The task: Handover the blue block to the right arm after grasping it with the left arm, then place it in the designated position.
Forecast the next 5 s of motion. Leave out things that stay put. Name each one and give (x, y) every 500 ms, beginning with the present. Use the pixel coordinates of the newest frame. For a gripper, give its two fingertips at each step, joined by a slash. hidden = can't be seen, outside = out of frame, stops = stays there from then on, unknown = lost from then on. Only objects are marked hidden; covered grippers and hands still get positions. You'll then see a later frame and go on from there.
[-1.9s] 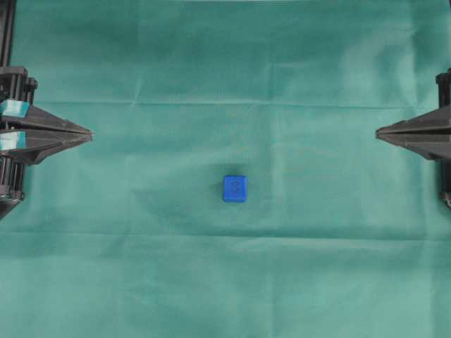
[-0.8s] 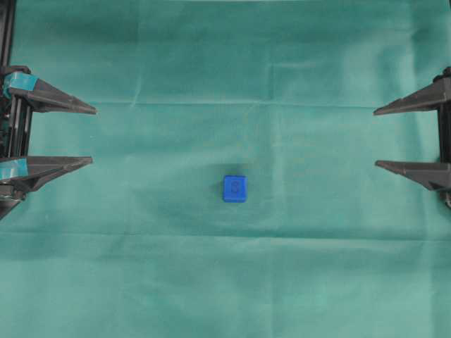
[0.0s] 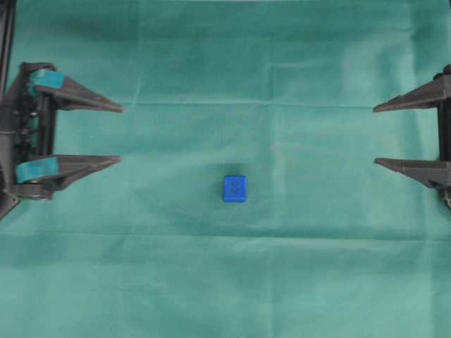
robot's left gripper: (127, 99)/(120, 168) (209, 99)/(206, 169) (243, 101)/(242, 171) (244, 116)/(243, 181) (244, 122)/(243, 185) (244, 122)/(242, 185) (243, 122)/(242, 185) (247, 128)/(246, 191) (251, 150)/(250, 204) (249, 162)/(250, 211) (248, 169)/(250, 216)
robot's right gripper: (384, 169)/(376, 105) (384, 169)/(376, 105) (384, 169)/(376, 104) (384, 169)/(376, 104) (382, 169)/(375, 105) (380, 170)/(373, 106) (380, 169)/(373, 106) (380, 170)/(373, 107) (379, 170)/(372, 107) (377, 171)/(370, 109) (375, 172)/(368, 109)

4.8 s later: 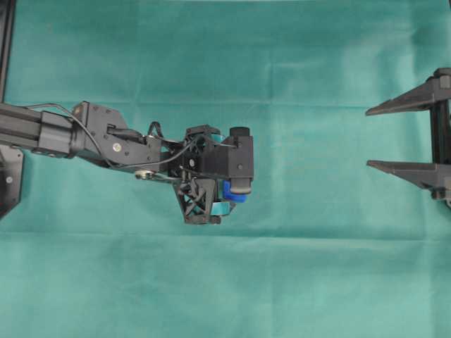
blue block: (235, 189) (234, 189) (234, 189) (234, 188) (232, 181) (227, 165) (223, 160) (219, 155) (219, 155) (219, 154) (221, 152)
robot's left gripper: (249, 166)/(250, 214) (249, 170)/(250, 215) (248, 183)/(248, 205) (248, 183)/(249, 205) (245, 171)/(245, 195) (241, 152)/(241, 181) (233, 142)/(233, 172) (233, 142)/(233, 172) (234, 142)/(233, 172) (233, 141)/(233, 172) (233, 138)/(232, 169)

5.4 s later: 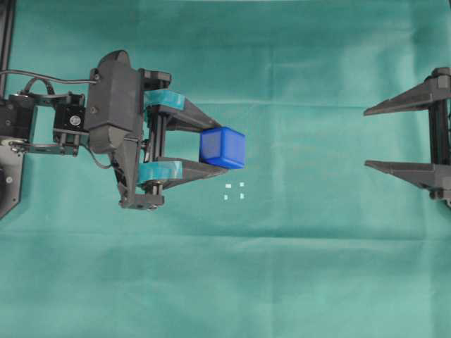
robot's right gripper: (373, 172)/(367, 109) (371, 172)/(365, 110) (372, 174)/(367, 108) (370, 173)/(376, 119) (364, 173)/(369, 134) (364, 173)/(371, 135) (365, 175)/(373, 138) (365, 175)/(373, 138) (357, 175)/(364, 137) (316, 180)/(314, 147) (263, 177)/(252, 148)

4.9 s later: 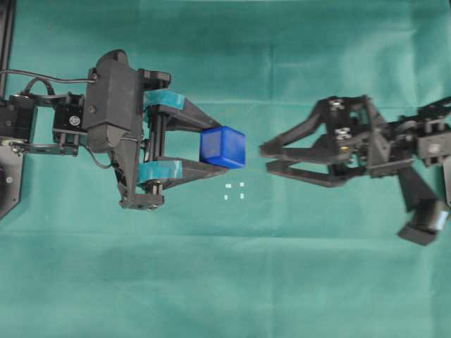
blue block: (223, 147) (223, 147) (223, 147) (223, 144) (223, 143) (223, 141) (230, 140) (252, 138) (262, 139) stops
robot's left gripper: (235, 134)/(234, 165) (235, 133)/(234, 165) (234, 134)/(233, 165) (234, 132)/(233, 163) (233, 132)/(232, 164) (233, 123)/(231, 179) (227, 119)/(224, 186) (193, 114)/(188, 182) stops
robot's right gripper: (272, 178)/(262, 149) (228, 176)/(210, 150) (217, 174)/(199, 148) (216, 162)/(204, 146) (216, 162)/(203, 146) (216, 160)/(203, 144) (217, 160)/(204, 143) (251, 160)/(241, 144) (255, 161)/(245, 144) (256, 159)/(245, 140) (255, 162)/(250, 122)

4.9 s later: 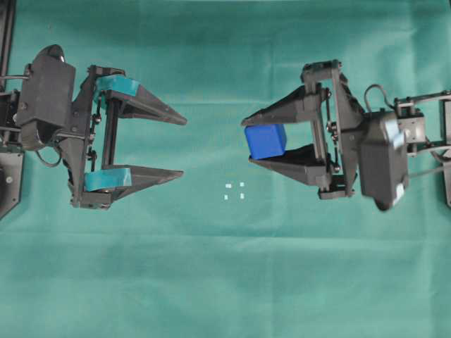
blue block: (266, 141) (266, 132) (268, 131) (268, 131) (268, 131) (270, 131) (271, 138) (268, 145) (268, 148) (259, 160) (242, 177)
robot's right gripper: (255, 162)/(248, 124) (254, 159)/(253, 121) (255, 158)/(254, 120) (255, 158)/(254, 120) (256, 158)/(254, 120) (257, 158)/(257, 121) (256, 164)/(256, 128) (255, 169)/(257, 136) (256, 170)/(258, 136) (247, 183)/(248, 152) (230, 202)/(230, 173)

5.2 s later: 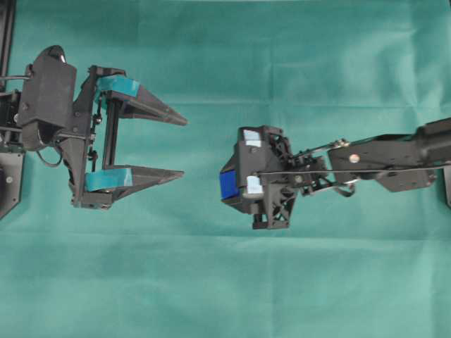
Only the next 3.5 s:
blue block: (235, 184) (224, 189) (224, 189) (223, 189) (223, 189) hidden (241, 193) (241, 193)
robot's right gripper: (223, 208)/(223, 179) (213, 212)/(213, 185) (212, 212)/(213, 185) (212, 212)/(212, 185) (211, 218)/(212, 179) (210, 221)/(210, 177) (214, 201)/(216, 152) (234, 175)/(237, 118)

